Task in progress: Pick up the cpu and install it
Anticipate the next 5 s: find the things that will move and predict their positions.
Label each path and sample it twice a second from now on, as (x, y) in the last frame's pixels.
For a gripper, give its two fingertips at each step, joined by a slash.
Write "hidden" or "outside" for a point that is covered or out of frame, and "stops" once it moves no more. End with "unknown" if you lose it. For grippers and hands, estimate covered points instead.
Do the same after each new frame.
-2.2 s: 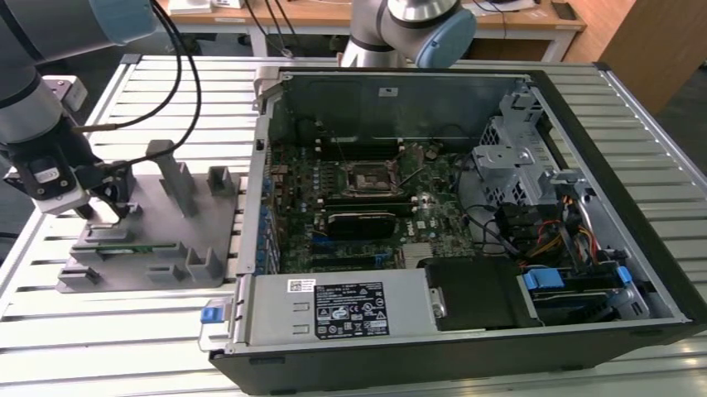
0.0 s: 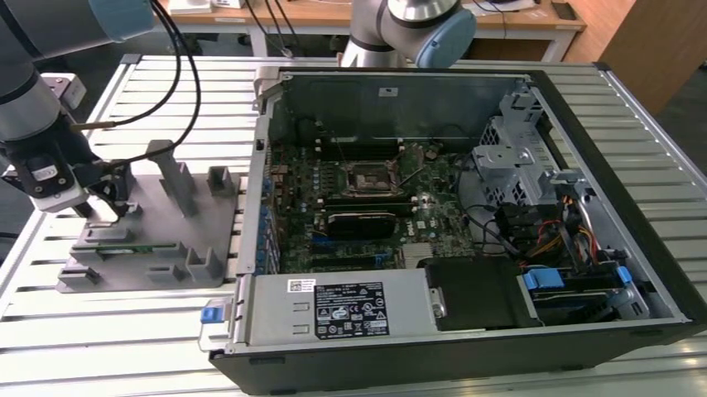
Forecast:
silver square CPU: (105, 211) (103, 209) (100, 206) (99, 204) (98, 203) (97, 201) (95, 200) (93, 198) (92, 196) stops
gripper: (123, 215)/(92, 216) (122, 214)/(91, 215) (121, 212)/(89, 213) (118, 208)/(86, 209) (117, 207)/(84, 208) (116, 205)/(83, 206) (115, 204)/(82, 205) (114, 203)/(81, 203) (112, 201)/(79, 202) stops

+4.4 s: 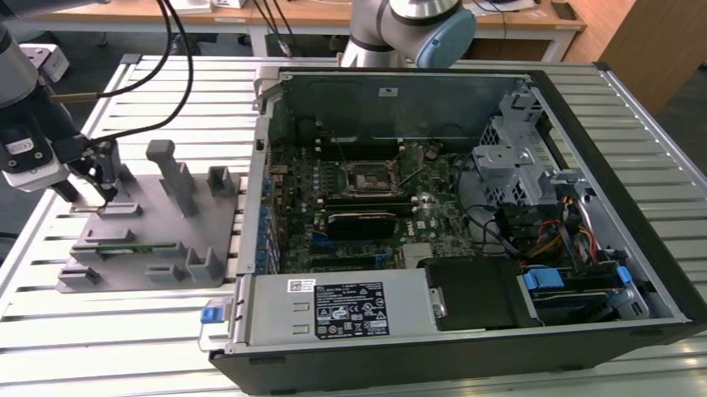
silver square CPU: (91, 195) (89, 194) (88, 193) (87, 192) (85, 189) (83, 186) (80, 183) (78, 180) (75, 176) (72, 173) (69, 169)
gripper: (111, 200)/(78, 200) (110, 198)/(77, 199) (110, 197)/(76, 198) (109, 196)/(75, 196) (107, 194)/(73, 194) (105, 190)/(70, 191) (102, 187)/(67, 187) (99, 183)/(64, 183) (97, 179)/(61, 180) (94, 176)/(58, 176) (92, 173)/(55, 173)

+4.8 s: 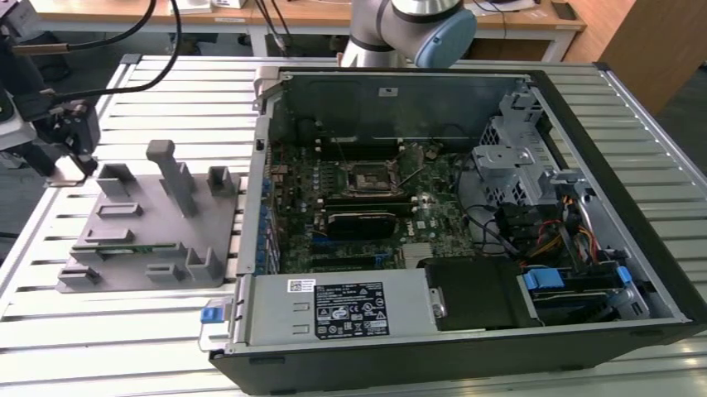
silver square CPU: (71, 171) (67, 167) (62, 162) (57, 157) (52, 151) (46, 144) (40, 138) (34, 131) (29, 125) (24, 118) (19, 112)
gripper: (93, 174)/(56, 174) (90, 170)/(53, 171) (87, 166)/(49, 166) (83, 161)/(45, 161) (79, 156)/(40, 156) (74, 149)/(35, 149) (69, 142)/(29, 142) (65, 136)/(24, 136) (60, 129)/(18, 129) (55, 122)/(12, 122) (51, 117)/(8, 116)

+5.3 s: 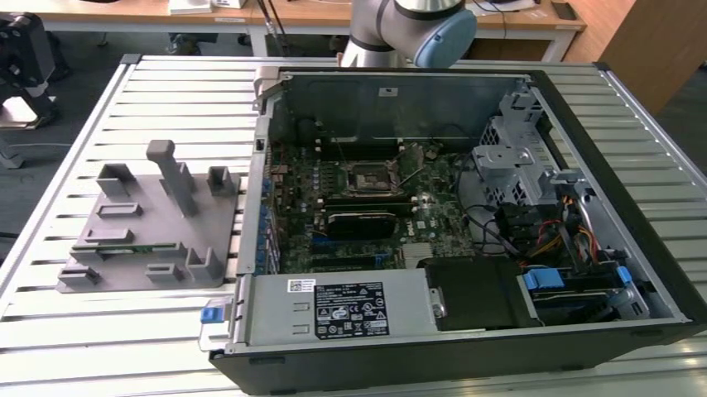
silver square CPU: (19, 112) (23, 112) (28, 112) (35, 112) (41, 112) (48, 112) (58, 112) (69, 112) (80, 112) (92, 112) (104, 112)
gripper: (51, 117)/(8, 116) (53, 117)/(10, 116) (61, 117)/(17, 116) (67, 117)/(24, 116) (72, 117)/(29, 116) (79, 117)/(36, 116) (91, 117)/(49, 116) (100, 116)/(58, 116) (110, 116)/(68, 116) (122, 116)/(80, 116) (132, 116)/(90, 116)

